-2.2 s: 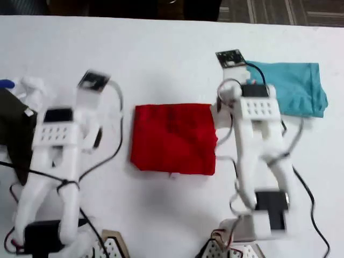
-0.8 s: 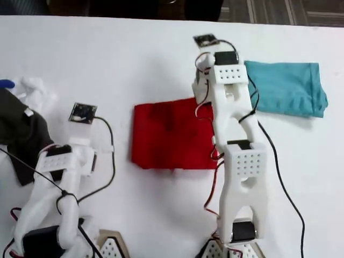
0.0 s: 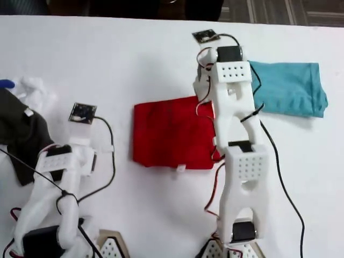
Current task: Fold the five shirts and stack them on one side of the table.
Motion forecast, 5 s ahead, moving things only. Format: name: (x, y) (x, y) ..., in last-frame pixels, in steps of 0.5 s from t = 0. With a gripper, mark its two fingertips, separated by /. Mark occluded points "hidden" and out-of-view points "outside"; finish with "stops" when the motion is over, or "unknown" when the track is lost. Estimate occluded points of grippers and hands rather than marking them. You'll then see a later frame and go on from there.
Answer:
red folded shirt: (177, 133) (177, 133) (177, 137) (177, 137) (177, 137) (177, 137) (187, 125) (220, 102) (264, 88) (288, 80) (289, 82)
right gripper: (208, 99)/(218, 98) (201, 132)/(211, 129) (203, 148)/(216, 144) (203, 131)/(229, 124) (197, 130)/(224, 123) (196, 136)/(215, 130) (207, 123)/(215, 121) (241, 98)/(249, 97) (286, 88)/(293, 89) (308, 84)/(316, 86) (317, 80)/(334, 84)

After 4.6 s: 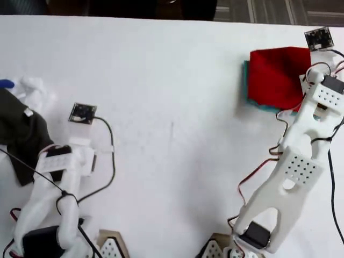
left gripper: (77, 157)/(83, 158) (77, 157)/(83, 158) (77, 157)/(83, 158) (77, 157)/(83, 158) (77, 157)/(83, 158) (77, 157)/(83, 158) (77, 157)/(83, 158) (58, 152)/(68, 152) (11, 144)/(20, 138) (0, 134)/(8, 130) (5, 116)/(10, 114)
right gripper: (310, 84)/(317, 86) (319, 78)/(338, 83) (295, 68)/(309, 71) (275, 88)/(284, 90) (258, 113)/(266, 114) (243, 139)/(250, 139) (227, 165)/(234, 163) (226, 176)/(233, 175) stops

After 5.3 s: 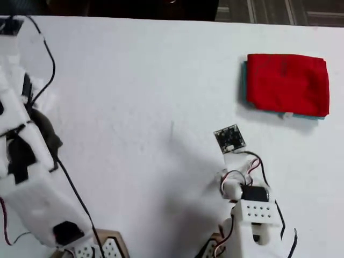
dark printed shirt: (27, 134) (60, 116) (91, 128) (81, 141) (76, 147) (76, 148) (76, 148) (75, 148) (88, 142) (132, 121) (157, 107)
left gripper: (11, 97)/(17, 95) (68, 61)/(77, 64) (78, 73)/(87, 75) (34, 131)/(41, 132) (11, 161)/(16, 160) (6, 166)/(12, 164) (6, 166)/(12, 164) (6, 166)/(12, 164) (15, 158)/(20, 159) (62, 95)/(69, 97) (70, 77)/(77, 80)
right gripper: (226, 178)/(233, 177) (226, 178)/(233, 177) (226, 178)/(233, 177) (223, 172)/(231, 170) (194, 159)/(203, 154) (142, 155)/(155, 141) (114, 152)/(130, 137) (113, 148)/(119, 143) (148, 121)/(154, 117) (221, 89)/(227, 83) (259, 78)/(267, 74)

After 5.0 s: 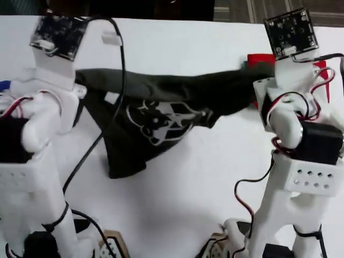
dark printed shirt: (157, 107) (166, 128) (173, 139) (175, 140) (175, 138) (172, 139) (171, 141) (171, 143) (171, 145) stops
left gripper: (70, 77)/(77, 80) (93, 126)/(98, 130) (104, 146)/(115, 159) (108, 152)/(123, 171) (105, 153)/(119, 171) (106, 147)/(115, 157) (112, 153)/(120, 162) (118, 167)/(129, 181) (121, 177)/(134, 195) stops
right gripper: (259, 78)/(267, 74) (249, 111)/(255, 108) (251, 125)/(257, 122) (256, 126)/(261, 123) (254, 129)/(260, 126) (255, 127)/(261, 124) (256, 124)/(262, 121) stops

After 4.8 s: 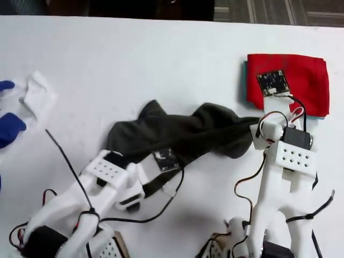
dark printed shirt: (169, 147) (169, 146) (170, 143) (171, 141) (170, 145) (174, 150) (175, 150) (174, 146) (174, 140) (173, 133) (173, 130)
left gripper: (119, 178)/(132, 196) (124, 181)/(133, 194) (129, 177)/(133, 182) (115, 156)/(120, 161) (96, 152)/(101, 158) (94, 152)/(98, 157) stops
right gripper: (255, 124)/(261, 120) (255, 124)/(261, 120) (255, 124)/(261, 120) (246, 131)/(252, 128) (228, 154)/(238, 144) (228, 162)/(243, 148) (216, 155)/(234, 143) (211, 139)/(227, 130) (213, 119)/(226, 113) (214, 99)/(224, 96) (216, 111)/(229, 108)

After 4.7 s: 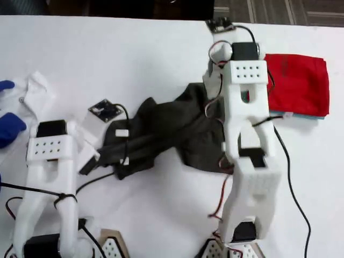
dark printed shirt: (173, 130) (173, 130) (173, 131) (173, 131) (169, 129) (164, 116) (169, 123) (177, 135) (191, 149) (204, 164) (198, 168)
left gripper: (94, 152)/(98, 157) (94, 152)/(98, 157) (94, 151)/(98, 156) (94, 151)/(98, 156) (91, 148)/(96, 153) (76, 111)/(81, 117) (50, 102)/(59, 111) (26, 101)/(39, 113) (21, 103)/(35, 114) (17, 104)/(31, 116) (24, 103)/(37, 115)
right gripper: (215, 91)/(224, 89) (217, 124)/(232, 120) (220, 157)/(240, 152) (222, 157)/(233, 154) (225, 136)/(232, 133) (255, 88)/(263, 84) (295, 70)/(306, 66) (329, 71)/(341, 67) (329, 108)/(342, 103) (328, 145)/(342, 140) (325, 154)/(340, 150)

